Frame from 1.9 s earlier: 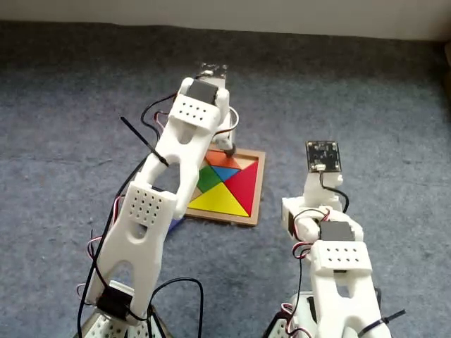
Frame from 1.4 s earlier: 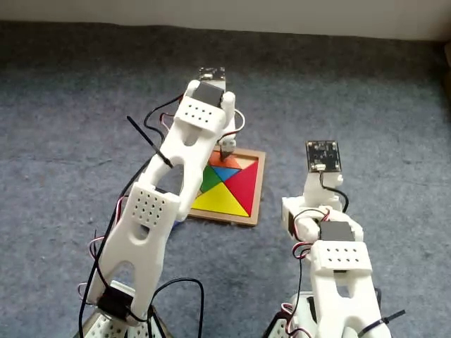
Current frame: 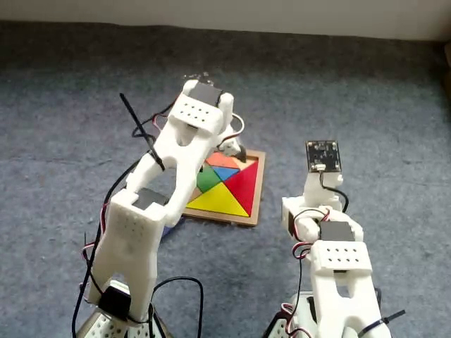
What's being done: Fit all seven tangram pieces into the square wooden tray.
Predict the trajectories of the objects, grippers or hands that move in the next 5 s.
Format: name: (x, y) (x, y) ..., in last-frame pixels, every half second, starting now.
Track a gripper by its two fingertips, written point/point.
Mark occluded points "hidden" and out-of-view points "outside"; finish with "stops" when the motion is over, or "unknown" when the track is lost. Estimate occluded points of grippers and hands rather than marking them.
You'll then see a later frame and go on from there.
orange parallelogram: (221, 160) (220, 160) (219, 160) (219, 159) (220, 156) (224, 151) (228, 153) (232, 155) (235, 157) stops
large yellow triangle: (219, 201) (219, 201) (219, 201) (219, 201) (217, 198) (212, 194) (214, 194) stops
green square: (206, 179) (206, 179) (206, 179) (206, 178) (206, 174) (208, 168) (213, 168) stops
small blue triangle: (225, 172) (225, 172) (225, 172) (225, 171) (224, 169) (226, 165) (233, 165) (239, 164) stops
left gripper: (200, 171)/(245, 162) (199, 168)/(240, 156) (196, 169)/(232, 161) (199, 167)/(232, 160) (205, 162)/(234, 158) (213, 155)/(235, 153) (215, 157)/(234, 157) (217, 160)/(233, 160) (219, 158)/(234, 158) (220, 154)/(235, 152) (221, 155)/(239, 157)

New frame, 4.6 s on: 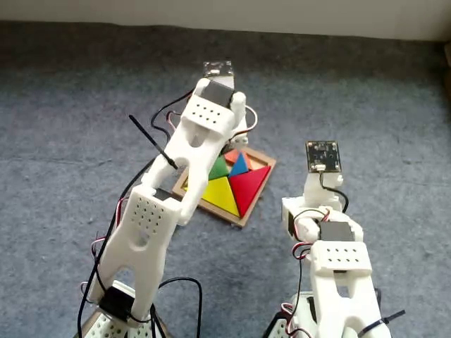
orange parallelogram: (238, 158) (238, 159) (237, 159) (237, 159) (238, 160) (239, 161) (238, 161) (235, 160) (232, 159) (224, 158) (219, 157)
green square: (216, 168) (216, 168) (216, 168) (215, 167) (214, 167) (213, 167) (212, 167) (212, 167) (212, 168) (206, 170) (202, 171)
small blue triangle: (240, 166) (239, 167) (238, 168) (236, 169) (234, 169) (231, 170) (230, 170) (230, 170) (230, 170) (224, 172) (221, 173)
left gripper: (221, 153)/(235, 151) (221, 156)/(240, 159) (221, 159)/(246, 167) (221, 160)/(250, 170) (222, 158)/(253, 168) (222, 156)/(256, 167) (223, 155)/(255, 165) (223, 155)/(249, 162) (223, 155)/(243, 160) (215, 150)/(235, 155) (208, 144)/(227, 150)

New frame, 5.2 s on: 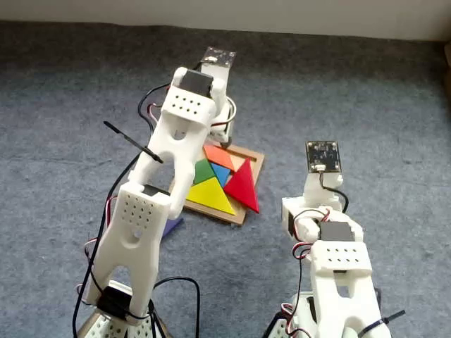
orange parallelogram: (219, 157) (221, 158) (224, 159) (231, 162) (235, 163) (236, 164) (233, 165) (226, 167) (227, 171) stops
large red triangle: (244, 187) (244, 188) (244, 188) (243, 191) (242, 193) (242, 193) (242, 193) (254, 201) (261, 206) stops
small blue triangle: (221, 173) (221, 173) (221, 173) (221, 173) (221, 173) (221, 173) (221, 173) (228, 188) (233, 199) stops
left gripper: (206, 143)/(225, 148) (205, 146)/(227, 153) (204, 150)/(230, 158) (210, 154)/(237, 163) (214, 156)/(242, 165) (218, 158)/(250, 168) (218, 160)/(249, 171) (215, 161)/(239, 170) (214, 155)/(231, 161) (223, 154)/(241, 159) (231, 157)/(252, 162)

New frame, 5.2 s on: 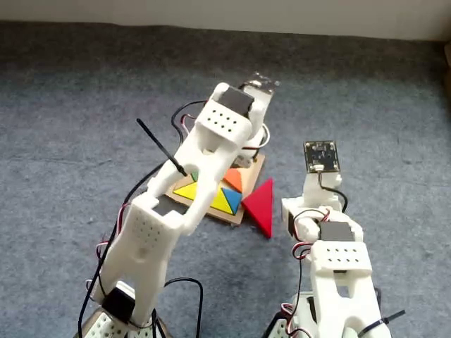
left gripper: (232, 158)/(254, 163) (177, 154)/(196, 154) (100, 174)/(119, 164) (85, 213)/(101, 201) stops
right gripper: (310, 230)/(321, 230) (301, 225)/(312, 223) (274, 201)/(287, 195) (236, 187)/(250, 176) (229, 184)/(243, 172) (226, 184)/(240, 172) (224, 184)/(237, 173) (219, 191)/(231, 179) (212, 205)/(224, 191) stops

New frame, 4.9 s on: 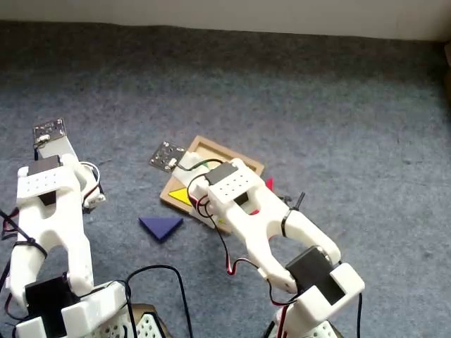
orange parallelogram: hidden hidden (185, 203) (184, 203) (180, 202) (179, 202) (188, 198) hidden hidden hidden (195, 204)
left gripper: (87, 213)/(103, 202) (87, 213)/(103, 202) (84, 213)/(100, 202) (74, 212)/(90, 201) stops
right gripper: (211, 208)/(223, 195) (215, 204)/(230, 190) (218, 203)/(234, 188) (211, 211)/(226, 194) (197, 214)/(208, 195) (190, 215)/(201, 195) (198, 210)/(210, 194) (201, 209)/(214, 194) (200, 211)/(213, 196) (195, 216)/(208, 201) (194, 223)/(206, 207)

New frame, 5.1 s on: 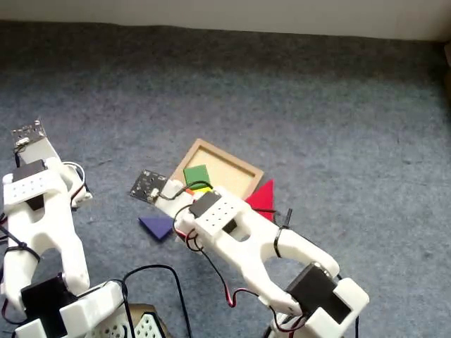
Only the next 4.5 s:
orange parallelogram: (195, 204) (193, 210) hidden hidden (206, 225) (205, 232) (202, 234) (200, 242) (198, 255) (193, 269)
right gripper: (195, 225)/(206, 208) (192, 230)/(203, 213) (194, 228)/(205, 211) (201, 228)/(213, 213) (200, 230)/(214, 215) (201, 232)/(214, 218) (194, 233)/(207, 219) (192, 239)/(205, 225) (189, 251)/(202, 236) (186, 265)/(198, 250)

